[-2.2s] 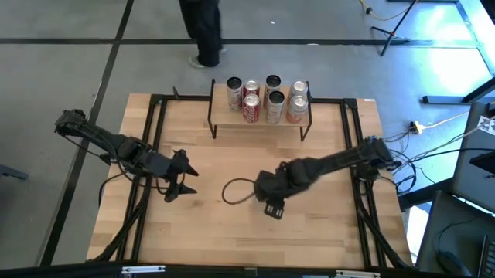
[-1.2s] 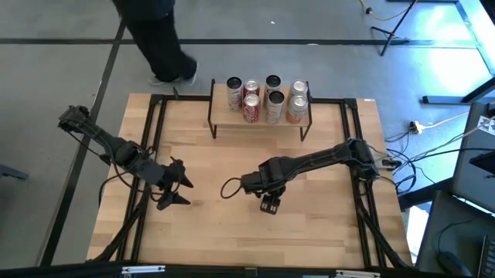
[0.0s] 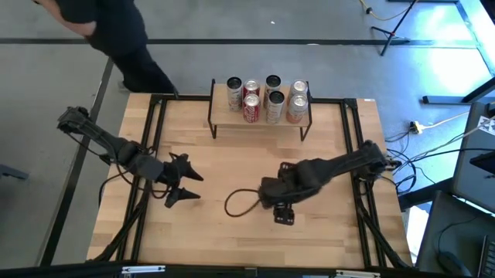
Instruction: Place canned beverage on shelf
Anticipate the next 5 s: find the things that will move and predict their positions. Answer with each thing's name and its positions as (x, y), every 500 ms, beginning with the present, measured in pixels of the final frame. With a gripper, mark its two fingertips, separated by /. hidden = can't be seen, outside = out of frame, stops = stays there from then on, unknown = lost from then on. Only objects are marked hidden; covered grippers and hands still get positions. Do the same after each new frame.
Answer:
silver can with black lid: hidden (265, 194) (265, 194) (265, 194) (260, 184) (253, 171) (233, 122) (232, 103) stops
robot's left gripper: (203, 181)/(200, 197) (235, 181)/(234, 197) (261, 184)/(261, 200) (269, 186)/(270, 203) (268, 188)/(271, 202) (254, 162)/(259, 173) (229, 104)/(238, 112) (230, 92)/(239, 100) (233, 92)/(241, 100) (234, 96)/(242, 104) (233, 93)/(243, 104)
robot's right gripper: (278, 209)/(281, 187) (303, 209)/(307, 185) (317, 220)/(321, 199) (322, 227)/(325, 206) (323, 226)/(325, 205) (317, 220)/(319, 198) (309, 209)/(314, 188) (305, 201)/(311, 181) stops

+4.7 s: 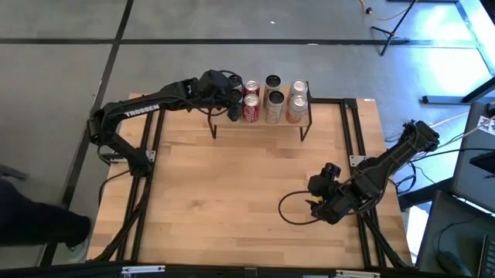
robot's left gripper: (233, 96)/(243, 104) (230, 90)/(241, 101) (214, 106)/(220, 121) (213, 151)/(211, 159) (207, 150)/(206, 157) (209, 156)/(208, 163) (204, 157)/(203, 164) (204, 161)/(203, 167) (201, 160)/(200, 166) (199, 161)/(198, 167) (196, 157)/(195, 163)
robot's right gripper: (306, 200)/(313, 180) (306, 200)/(312, 180) (306, 201)/(311, 182) (291, 191)/(291, 188) (279, 177)/(279, 176) (285, 168)/(285, 166) (292, 152)/(292, 151) (291, 154)/(291, 153) (292, 158)/(292, 157) (296, 159)/(296, 158) (297, 157)/(297, 156)

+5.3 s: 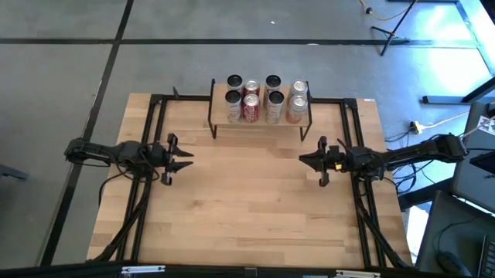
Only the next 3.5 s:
robot's right gripper: (299, 158)/(299, 157) (305, 158)/(305, 157) (311, 157)/(311, 156) (310, 162)/(310, 160) stops

